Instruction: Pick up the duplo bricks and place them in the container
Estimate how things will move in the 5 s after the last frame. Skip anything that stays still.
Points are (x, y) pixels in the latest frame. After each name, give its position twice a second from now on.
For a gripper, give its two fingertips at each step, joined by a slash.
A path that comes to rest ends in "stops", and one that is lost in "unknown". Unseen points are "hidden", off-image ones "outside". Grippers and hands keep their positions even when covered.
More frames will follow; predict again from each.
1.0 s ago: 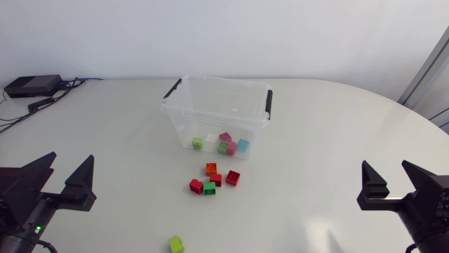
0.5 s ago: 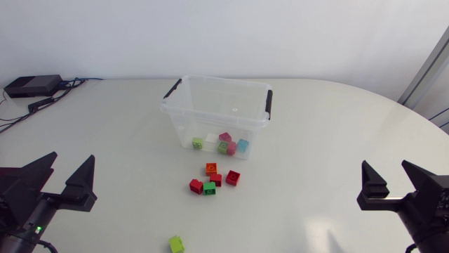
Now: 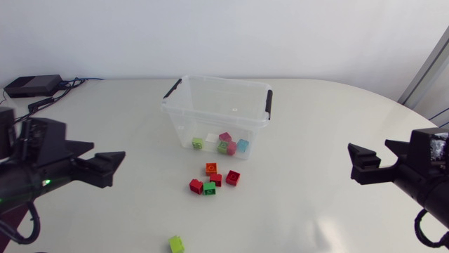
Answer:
lime green duplo brick: (176, 245) (176, 245) (176, 245) (174, 230) (164, 183) (163, 134) (186, 98) (212, 136) (215, 137) hidden hidden
red duplo brick: (233, 178) (233, 178) (233, 178) (233, 178) (233, 178) (235, 173) (250, 143) (253, 97) (246, 129) hidden hidden
red duplo brick: (196, 186) (196, 186) (196, 186) (196, 186) (196, 186) (196, 186) (196, 186) (196, 186) (193, 184) (178, 172) (163, 160)
robot's left gripper: (99, 149)/(131, 160) (150, 205)/(164, 238) (164, 230)/outside (173, 233)/(177, 245) (162, 175)/(168, 185) (160, 134)/(168, 142) (182, 88)/(190, 91) (161, 80)/(183, 94) (182, 162)/(186, 194) (198, 176)/(196, 207) (196, 184)/(196, 191)
robot's right gripper: (342, 149)/(380, 145) (308, 176)/(338, 162) (275, 197)/(298, 176) (240, 198)/(257, 174) (229, 194)/(242, 172) (230, 186)/(236, 176) (249, 157)/(256, 148) (245, 97)/(253, 91) (236, 104)/(255, 92) (230, 184)/(246, 153) (213, 213)/(219, 181)

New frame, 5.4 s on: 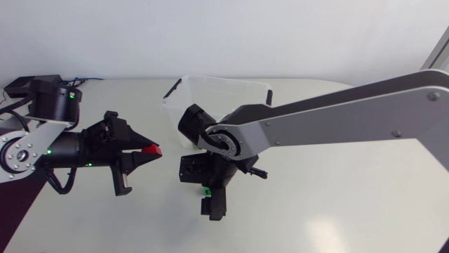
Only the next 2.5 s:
red duplo brick: (151, 150) (168, 128) (186, 106) (203, 119) (201, 126) (201, 126)
green duplo brick: (209, 188) (222, 168) (235, 148) (246, 123) hidden (241, 129)
robot's left gripper: (159, 150)/(160, 158) (145, 141)/(148, 149) (167, 83)/(172, 89) (198, 86)/(210, 99) (179, 104)/(192, 132) (195, 149)/(200, 176)
robot's right gripper: (208, 213)/(209, 183) (212, 210)/(212, 191) (225, 196)/(225, 188) (238, 125)/(241, 118) (237, 92)/(241, 87) (236, 87)/(249, 77)

